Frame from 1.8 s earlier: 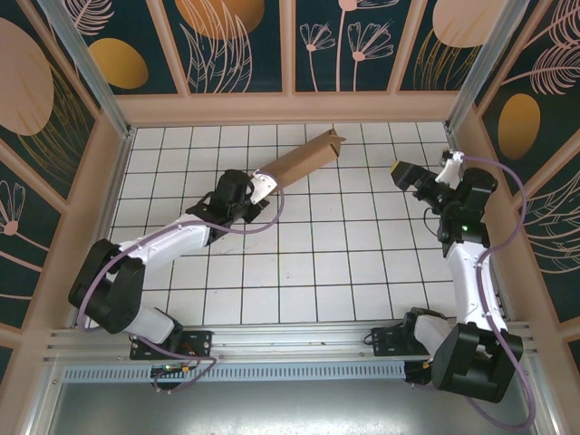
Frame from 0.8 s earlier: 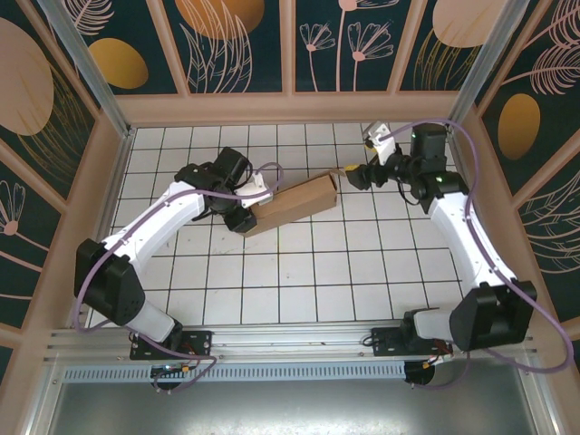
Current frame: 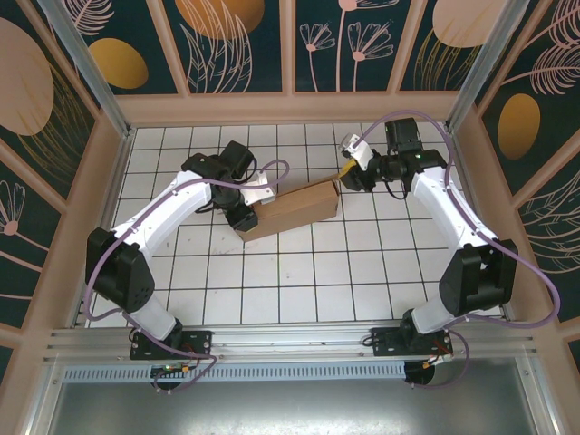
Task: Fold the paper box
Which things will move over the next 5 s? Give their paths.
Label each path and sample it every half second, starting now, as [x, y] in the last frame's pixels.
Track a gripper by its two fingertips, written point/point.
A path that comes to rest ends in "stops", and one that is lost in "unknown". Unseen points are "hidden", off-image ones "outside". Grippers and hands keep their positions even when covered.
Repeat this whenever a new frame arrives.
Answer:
brown cardboard box: [287, 208] [288, 207] [290, 207] [292, 205] [293, 203] [295, 200] [300, 195] [305, 188] [308, 184] [309, 179] [310, 178]
robot's left gripper: [246, 214]/[251, 224] [246, 214]/[251, 224] [248, 212]/[253, 222] [249, 204]/[259, 220] [249, 197]/[262, 215] [238, 196]/[256, 217] [247, 191]/[263, 206] [256, 185]/[266, 196] [259, 181]/[269, 191] [260, 177]/[270, 188] [261, 177]/[271, 187]
robot's right gripper: [339, 178]/[342, 172] [339, 181]/[342, 175] [341, 178]/[341, 178] [343, 177]/[343, 177] [344, 176]/[344, 176] [345, 176]/[345, 176] [355, 169]/[355, 169] [358, 168]/[358, 168] [360, 165]/[360, 165] [359, 157]/[359, 157] [360, 157]/[360, 157]

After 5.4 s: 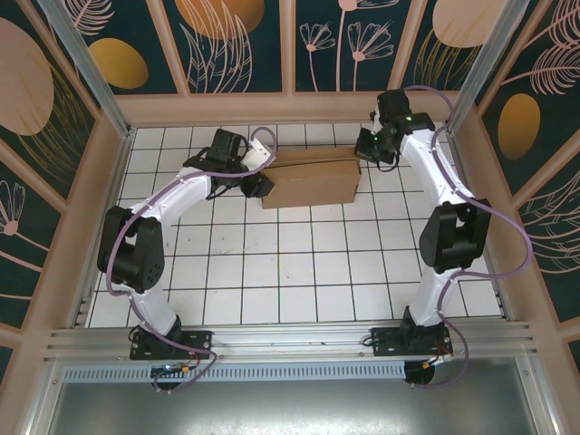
robot's left gripper: [262, 176]/[271, 186] [265, 174]/[275, 182] [267, 173]/[277, 180] [268, 170]/[280, 178] [260, 174]/[280, 184] [248, 169]/[273, 181] [240, 149]/[258, 157] [244, 166]/[254, 170] [250, 164]/[252, 165] stops

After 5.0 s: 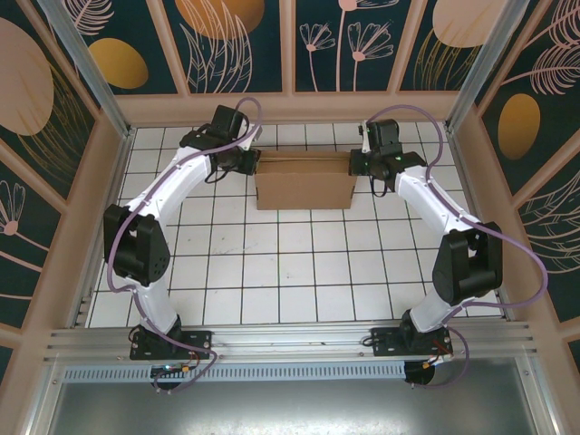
robot's left gripper: [253, 164]/[253, 164] [254, 166]/[254, 166] [254, 166]/[254, 166] [255, 164]/[255, 164] [258, 160]/[258, 160] [259, 170]/[259, 170] [259, 170]/[259, 170] [260, 161]/[260, 161] [262, 158]/[262, 158] stops

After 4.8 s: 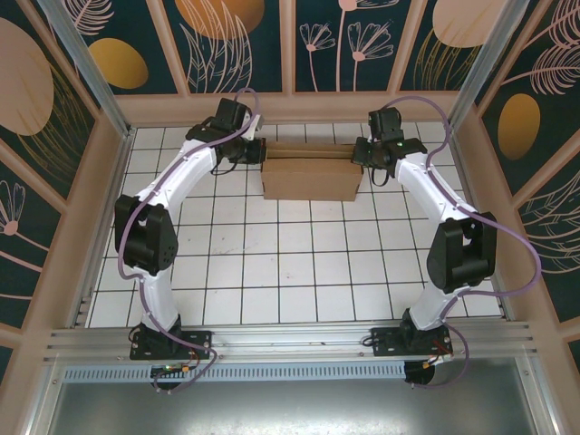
robot's left gripper: [263, 156]/[263, 156] [263, 156]/[263, 156] [263, 153]/[263, 153] [261, 153]/[273, 154] [249, 157]/[277, 158] [240, 157]/[269, 159] [225, 164]/[248, 168] [239, 166]/[259, 186] [249, 156]/[263, 182] [258, 163]/[264, 187] [260, 169]/[263, 184]

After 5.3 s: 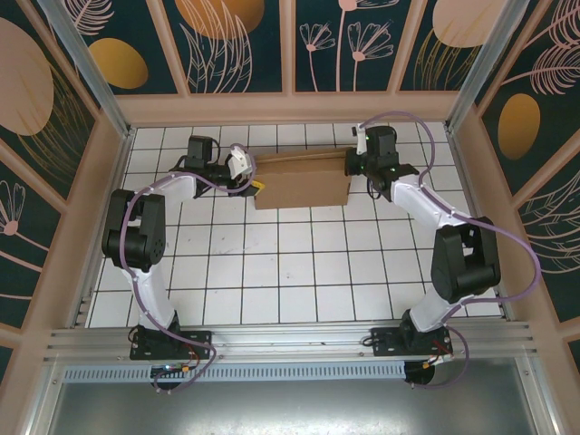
brown cardboard box: [302, 179] [303, 180] [302, 175] [302, 171] [302, 171] [302, 174] [302, 176] [302, 176] [297, 168] stops
robot's right gripper: [351, 155]/[351, 155] [351, 159]/[351, 159] [346, 167]/[357, 165] [356, 161]/[370, 161] [357, 118]/[367, 120] [341, 134]/[349, 135] [344, 145]/[350, 146] [336, 145]/[350, 145] [315, 122]/[333, 119] [319, 134]/[338, 132] [322, 133]/[344, 130]

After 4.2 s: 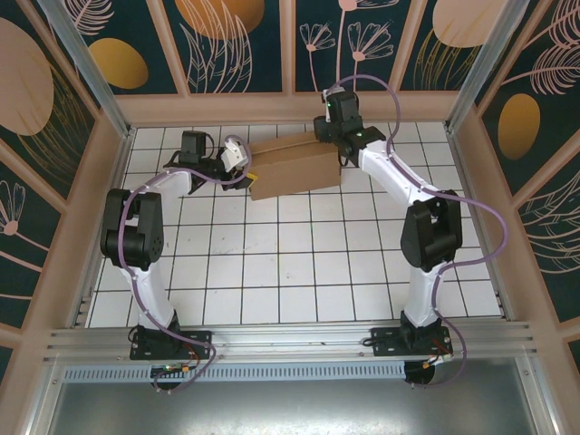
robot's right gripper: [320, 124]/[333, 122] [319, 133]/[340, 131] [335, 134]/[356, 131] [355, 157]/[366, 149] [356, 151]/[356, 151] [352, 147]/[352, 147] [350, 135]/[350, 135] [346, 139]/[346, 139] [349, 143]/[349, 143] [350, 148]/[350, 148] [343, 146]/[357, 144]

